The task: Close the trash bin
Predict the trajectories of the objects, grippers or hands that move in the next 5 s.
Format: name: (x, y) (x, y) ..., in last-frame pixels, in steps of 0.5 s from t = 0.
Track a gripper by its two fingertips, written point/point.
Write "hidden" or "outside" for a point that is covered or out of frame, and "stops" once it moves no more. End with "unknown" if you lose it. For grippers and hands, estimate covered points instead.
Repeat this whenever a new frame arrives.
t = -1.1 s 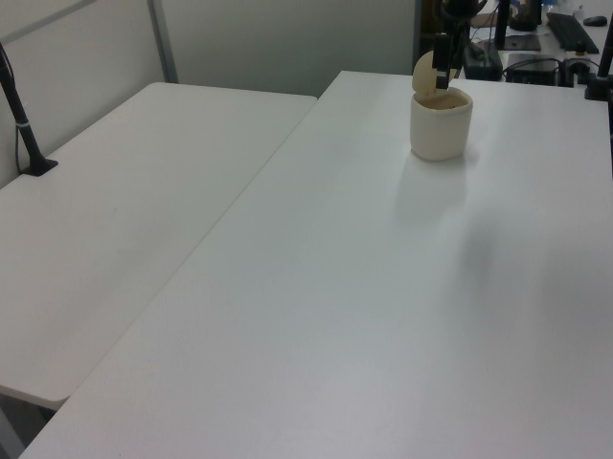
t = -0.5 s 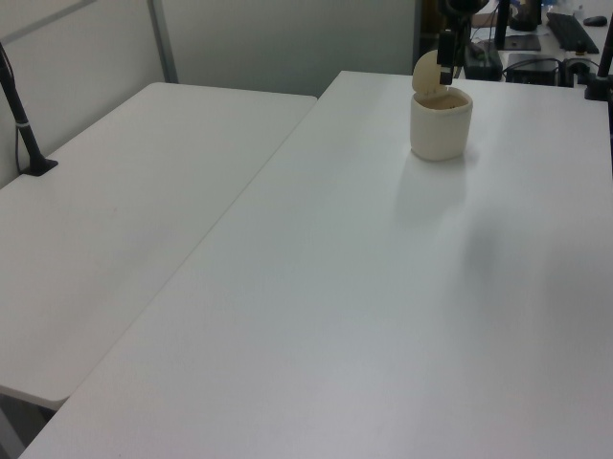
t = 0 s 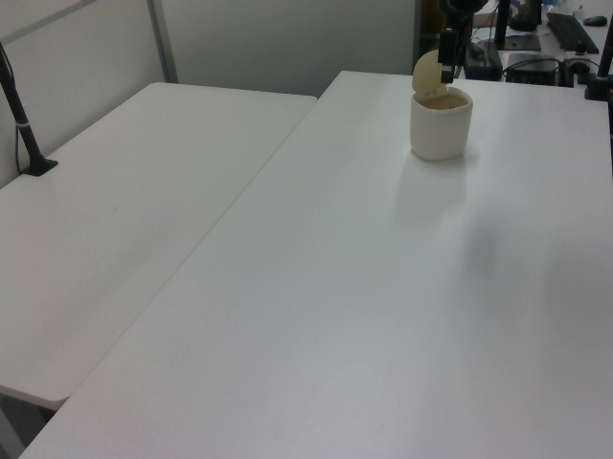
small white trash bin: (441, 109) (441, 109) (441, 109) (441, 109) (441, 109) (441, 109) (441, 109) (441, 111) (442, 120) stops
gripper: (458, 65)/(447, 82) (457, 73)/(452, 79) (458, 59)/(452, 65) (446, 44)/(440, 46) (440, 19)/(440, 19) (438, 31)/(438, 31) (438, 40)/(438, 40) (432, 62)/(431, 62) (435, 90)/(435, 90) (435, 108)/(434, 108) (432, 106)/(432, 106)

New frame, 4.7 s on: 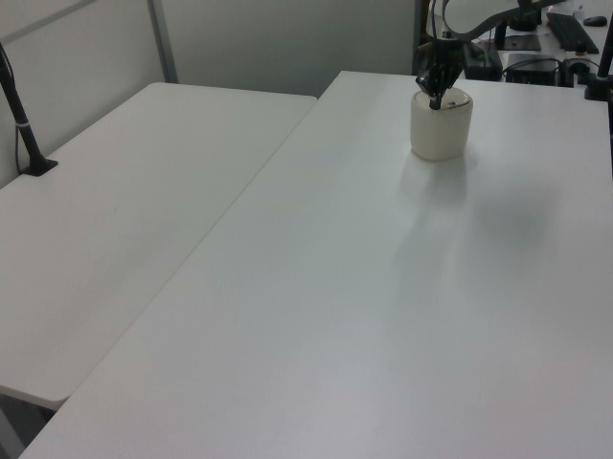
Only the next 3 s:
gripper: (435, 108)/(434, 108) (433, 105)/(433, 106) (438, 98)/(438, 98) (447, 95)/(447, 95) (453, 101)/(453, 101) (453, 101)/(452, 101) (455, 93)/(449, 94)

